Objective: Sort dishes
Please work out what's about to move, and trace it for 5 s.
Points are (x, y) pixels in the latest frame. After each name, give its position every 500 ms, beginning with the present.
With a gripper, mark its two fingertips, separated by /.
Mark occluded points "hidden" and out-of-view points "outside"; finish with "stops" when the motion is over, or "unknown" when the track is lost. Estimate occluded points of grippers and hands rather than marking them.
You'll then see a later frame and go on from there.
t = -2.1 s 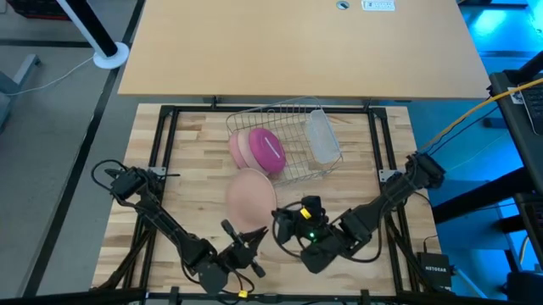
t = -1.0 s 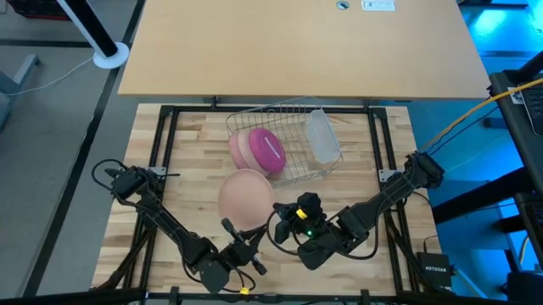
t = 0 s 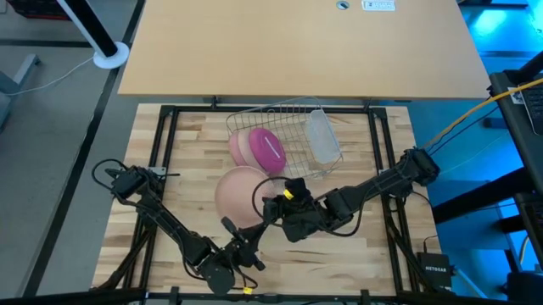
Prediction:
pale pink plate: (245, 197) (243, 197) (242, 197) (252, 182) (265, 163) (278, 144) (286, 133) (283, 134) stops
robot's left gripper: (266, 223)/(266, 223) (265, 221)/(265, 221) (266, 219)/(266, 220) (258, 235)/(261, 240) (234, 258)/(237, 264) (241, 242)/(244, 247) (243, 228)/(246, 233) (240, 224)/(243, 229) (241, 225)/(244, 230) (241, 225)/(244, 230) (241, 221)/(245, 226)
robot's right gripper: (263, 199)/(270, 197) (265, 198)/(269, 197) (266, 198)/(268, 197) (274, 183)/(276, 182) (298, 148)/(300, 147) (309, 129)/(312, 129) (304, 135)/(306, 134) (301, 137)/(304, 136) stops

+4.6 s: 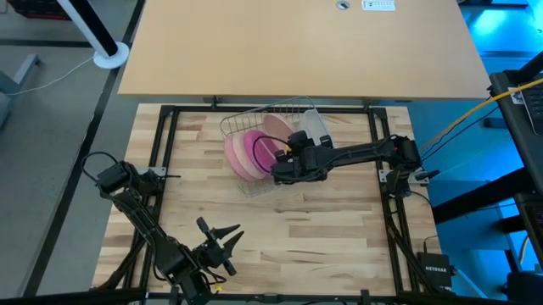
robot's left gripper: (241, 225)/(244, 230) (244, 215)/(247, 220) (233, 165)/(237, 169) (223, 136)/(225, 141) (247, 122)/(247, 126) (255, 122)/(255, 122) (261, 119)/(261, 119) (259, 122)/(259, 122) (255, 123)/(255, 123) (260, 124)/(260, 124) (264, 130)/(264, 130)

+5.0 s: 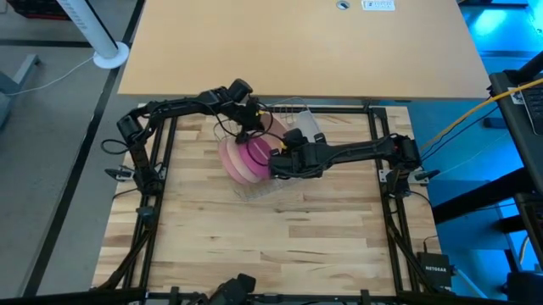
pale pink plate: (273, 136) (273, 136) (273, 137) (272, 138) (271, 141) (270, 142) (269, 144) (267, 146) (266, 148) (264, 150) (263, 153)
wire dish rack: (273, 147) (273, 148) (272, 148) (272, 148) (272, 149) (270, 151) (267, 152) stops
magenta plate: (257, 157) (257, 159) (257, 160) (257, 161) (258, 161) (255, 162) (253, 164) stops
cream pink plate: (247, 160) (247, 162) (247, 163) (247, 164) (248, 164) (245, 166) (243, 169) stops
rose pink plate: (238, 162) (238, 164) (238, 166) (238, 167) (238, 168) (236, 170) (234, 171) stops
robot's left gripper: (264, 130)/(264, 130) (265, 128)/(265, 128) (267, 131)/(267, 131) (267, 131)/(267, 131) (262, 131)/(262, 131) (251, 125)/(251, 125) (256, 114)/(256, 114) (268, 124)/(268, 125) (264, 132)/(264, 132) (263, 134)/(263, 134) (258, 133)/(258, 133)
robot's right gripper: (292, 141)/(294, 140) (290, 142)/(292, 141) (289, 146)/(291, 145) (286, 154)/(292, 152) (284, 158)/(289, 156) (281, 161)/(287, 159) (278, 162)/(284, 160) (277, 162)/(283, 159) (277, 163)/(283, 160) (273, 164)/(282, 159) (266, 165)/(276, 159)

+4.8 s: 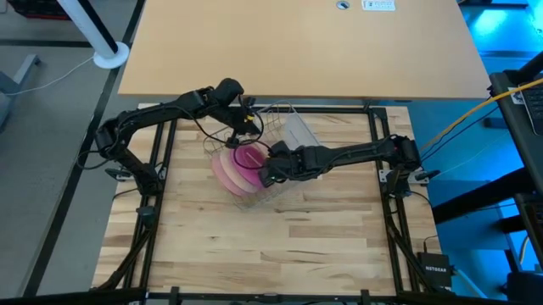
rose pink plate: (232, 174) (233, 178) (234, 182) stops
robot's left gripper: (259, 136)/(259, 136) (252, 136)/(252, 136) (249, 134)/(249, 134) (249, 130)/(249, 130) (250, 139)/(250, 139) (254, 152)/(254, 152) (251, 154)/(251, 154) (248, 155)/(248, 155) (254, 165)/(254, 165) (228, 171)/(228, 171) (214, 179)/(214, 179)

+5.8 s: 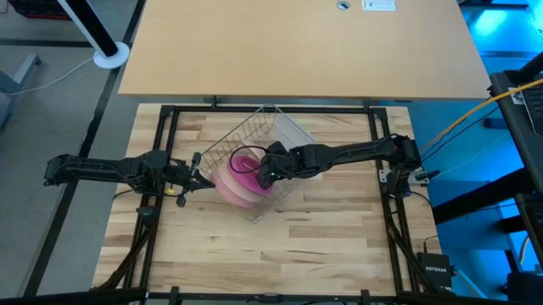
robot's right gripper: (265, 169)/(275, 163) (265, 173)/(275, 166) (257, 184)/(274, 171) (258, 182)/(273, 171) (294, 159)/(308, 147) (329, 151)/(331, 149) (353, 161)/(354, 161) (364, 154)/(364, 154) (357, 161)/(357, 161) (347, 167)/(347, 166) (341, 174)/(341, 174)

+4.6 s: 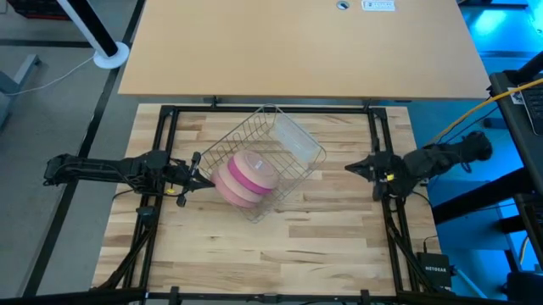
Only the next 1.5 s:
robot's right gripper: (345, 169)/(345, 168) (341, 175)/(341, 175) (338, 180)/(338, 179) (337, 180)/(337, 180)

